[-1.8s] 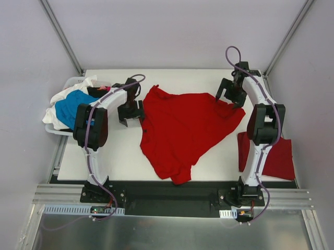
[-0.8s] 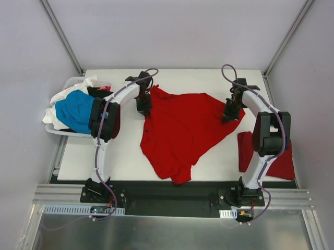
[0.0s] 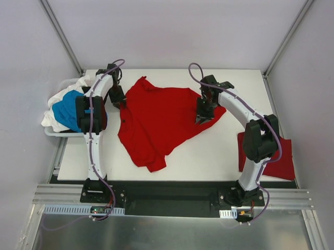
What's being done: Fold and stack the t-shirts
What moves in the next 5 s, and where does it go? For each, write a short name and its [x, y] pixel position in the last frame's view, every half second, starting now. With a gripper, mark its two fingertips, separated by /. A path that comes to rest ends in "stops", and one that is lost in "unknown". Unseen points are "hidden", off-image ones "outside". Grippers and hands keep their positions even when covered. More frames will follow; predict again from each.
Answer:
red t-shirt: [162, 118] [162, 118] [161, 118] [161, 118] [164, 118] [171, 120] [171, 121] [170, 121] [169, 120] [168, 119] [166, 115]
robot's left gripper: [122, 109]/[125, 108] [128, 104]/[145, 102] [134, 123]/[150, 122] [141, 127]/[156, 128] [143, 128]/[159, 128] [143, 131]/[158, 130] [135, 122]/[150, 120] [134, 141]/[151, 141] [126, 135]/[141, 134] [124, 131]/[137, 129] [128, 116]/[129, 116]
robot's right gripper: [195, 123]/[199, 124] [193, 131]/[208, 134] [207, 134]/[222, 138] [210, 122]/[214, 123] [214, 114]/[214, 114] [218, 111]/[218, 111] [208, 130]/[223, 132] [201, 142]/[217, 143] [199, 137]/[215, 138] stops

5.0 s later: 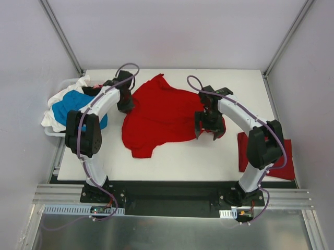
red t-shirt: [166, 115] [165, 107] [167, 112] [169, 117] [170, 113] [170, 104] [170, 95] [165, 132] [168, 141] [174, 109] [161, 92]
robot's left gripper: [128, 113]/[129, 112] [127, 97]/[127, 97] [134, 110]/[134, 110] [134, 108]/[134, 108] [131, 91]/[131, 91] [116, 83]/[117, 83] [120, 76]/[120, 76] [110, 116]/[111, 116] [117, 123]/[117, 122] [133, 87]/[133, 87] [111, 58]/[112, 58]
robot's right gripper: [198, 138]/[213, 139] [182, 116]/[197, 117] [196, 112]/[211, 114] [211, 128]/[215, 129] [217, 102]/[217, 102] [237, 90]/[237, 90] [233, 94]/[233, 94] [233, 104]/[233, 104] [229, 127]/[229, 127] [212, 99]/[212, 99] [224, 77]/[224, 77]

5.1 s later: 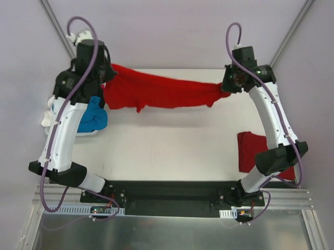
red t-shirt: [159, 90] [175, 129] [175, 129] [176, 129] [176, 129] [175, 129] [175, 129] [175, 129] [175, 130] [172, 128] [166, 126]
robot's left gripper: [112, 70]/[112, 70] [131, 117]/[132, 117] [125, 121]/[145, 118] [119, 152]/[138, 150] [147, 112]/[147, 112] [139, 104]/[139, 104] [150, 98]/[150, 98] [151, 96]/[152, 96] [153, 105]/[153, 105] [150, 99]/[150, 98] [130, 94]/[138, 89]
robot's right gripper: [223, 90]/[223, 90] [213, 126]/[213, 126] [207, 133]/[225, 133] [220, 147]/[221, 147] [210, 123]/[210, 123] [196, 115]/[196, 115] [183, 118]/[183, 118] [178, 121]/[178, 121] [178, 121]/[178, 121] [178, 121]/[178, 121] [174, 126]/[174, 126]

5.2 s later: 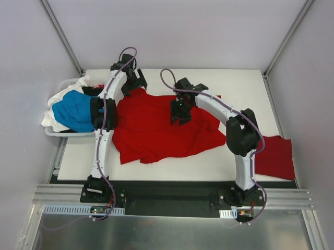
red t-shirt: [165, 126] [165, 126] [165, 126] [165, 126] [165, 126] [164, 125] [164, 124] [163, 122] [162, 120] stops
robot's left gripper: [132, 95]/[146, 88] [144, 96]/[161, 92] [144, 118]/[145, 118] [145, 112]/[146, 112] [139, 115]/[140, 115] [135, 108]/[136, 107] [132, 105]/[133, 104] [132, 101]/[133, 100] [127, 96]/[128, 95] [145, 88]/[147, 87] [139, 123]/[140, 123]
robot's right gripper: [172, 124]/[179, 124] [211, 92]/[211, 92] [205, 115]/[205, 115] [212, 106]/[212, 106] [209, 108]/[209, 108] [205, 107]/[205, 107] [203, 105]/[203, 105] [210, 100]/[210, 100] [214, 95]/[214, 95] [206, 76]/[206, 76] [197, 117]/[197, 117]

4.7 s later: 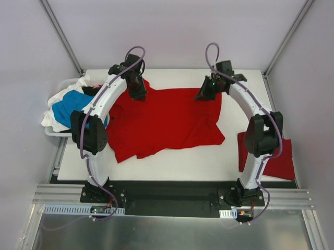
robot's left gripper: [144, 100]/[145, 100] [141, 121]/[141, 121] [137, 133]/[141, 132] [136, 137]/[137, 137] [145, 119]/[145, 119] [146, 125]/[146, 125] [157, 121]/[157, 121] [153, 123]/[153, 123] [154, 115]/[154, 115] [137, 93]/[138, 93] [131, 108]/[131, 107]
robot's right gripper: [195, 100]/[195, 100] [197, 118]/[197, 118] [197, 127]/[208, 132] [203, 129]/[203, 129] [183, 122]/[183, 122] [177, 129]/[177, 129] [175, 127]/[175, 127] [177, 126]/[177, 126] [180, 119]/[180, 119] [194, 91]/[194, 91] [197, 105]/[197, 105]

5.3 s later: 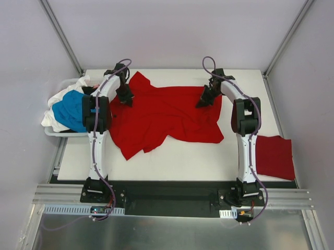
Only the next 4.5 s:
robot's left gripper: [131, 106]/[131, 106] [130, 102]/[130, 101] [137, 100]/[141, 99] [120, 159]/[120, 159] [126, 149]/[126, 149] [125, 153]/[136, 150] [125, 154]/[128, 153] [129, 141]/[130, 141] [121, 146]/[124, 145] [111, 156]/[131, 154]
robot's right gripper: [197, 107]/[197, 107] [201, 101]/[201, 101] [195, 99]/[207, 105] [208, 145]/[221, 149] [203, 145]/[217, 146] [200, 138]/[212, 140] [197, 136]/[209, 137] [196, 134]/[208, 135] [188, 137]/[202, 137] [182, 139]/[197, 138]

